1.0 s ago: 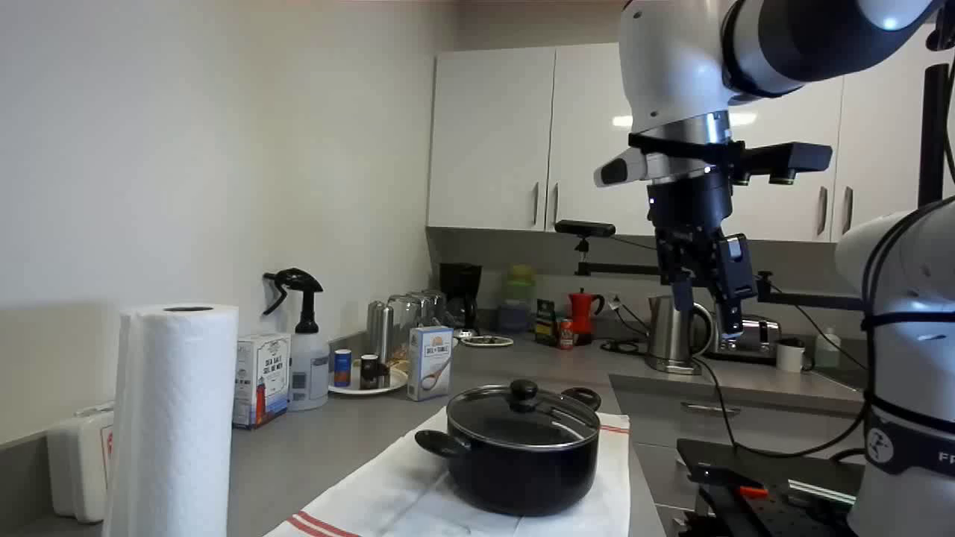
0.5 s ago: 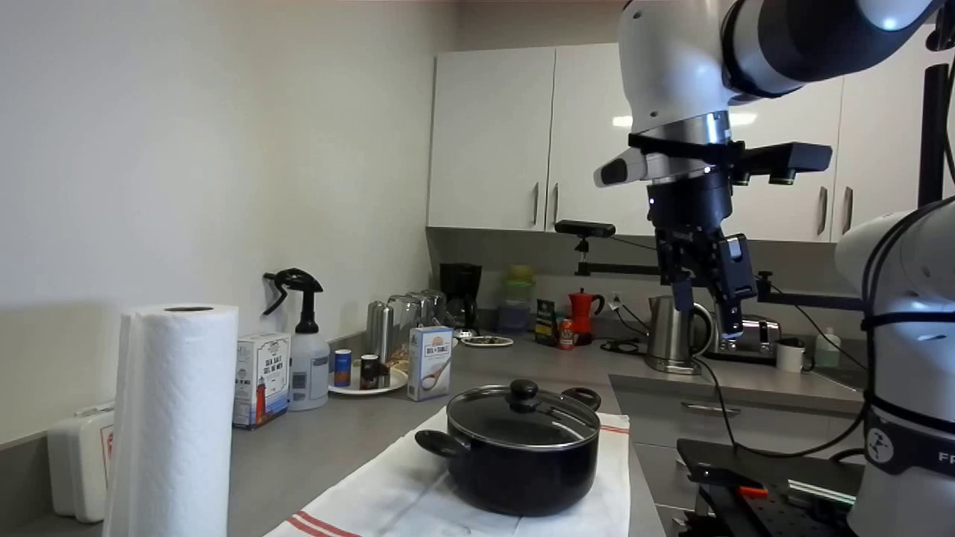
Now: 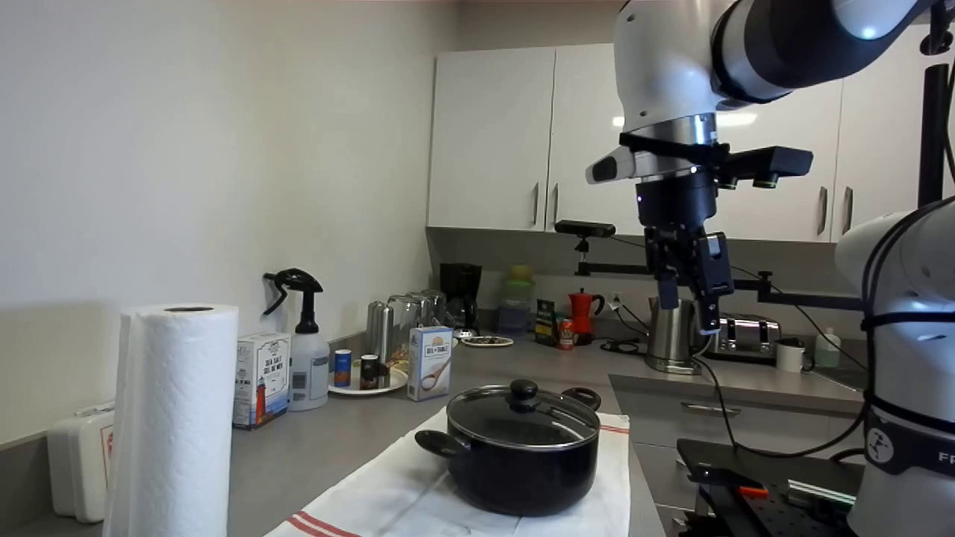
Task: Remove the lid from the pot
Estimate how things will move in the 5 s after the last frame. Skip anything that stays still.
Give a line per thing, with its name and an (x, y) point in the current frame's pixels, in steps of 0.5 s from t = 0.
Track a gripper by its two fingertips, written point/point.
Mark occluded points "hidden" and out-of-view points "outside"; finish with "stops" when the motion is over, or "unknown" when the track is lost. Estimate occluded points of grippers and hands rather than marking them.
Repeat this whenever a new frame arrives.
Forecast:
gripper: (666, 308)/(701, 332) (618, 318)/(634, 339) (580, 335)/(582, 350) (558, 350)/(553, 363) (542, 364)/(532, 377) (535, 373)/(521, 387) (531, 377)/(516, 390) (529, 377)/(514, 391) (527, 387)/(517, 397) (526, 389)/(518, 396) (523, 376)/(516, 383)

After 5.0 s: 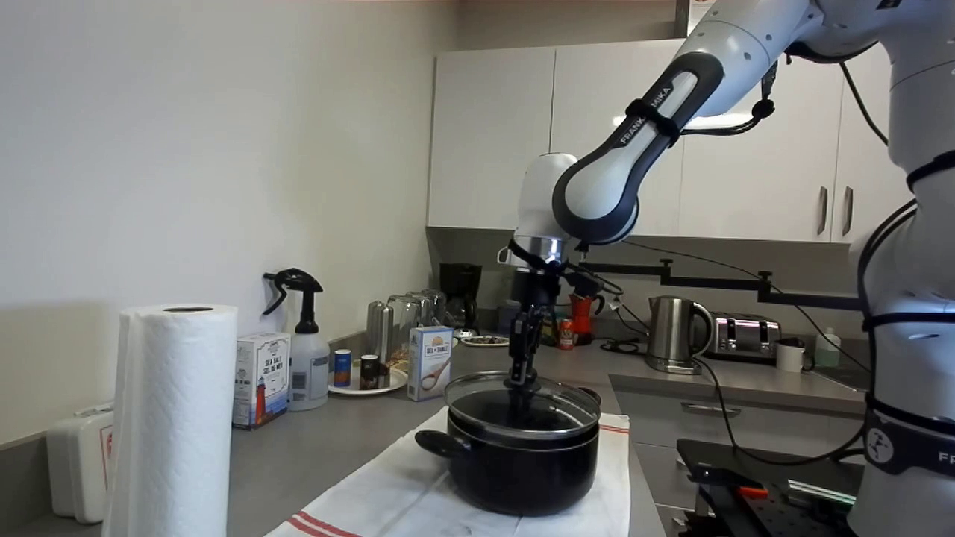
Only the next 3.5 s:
glass lid with black knob: (522, 403) (527, 403) (524, 445) (521, 489) (518, 528) hidden hidden hidden
gripper: (523, 376)/(516, 383) (526, 370)/(522, 378) (518, 387)/(521, 400) (512, 428)/(526, 450) (504, 484)/(525, 515) outside outside outside

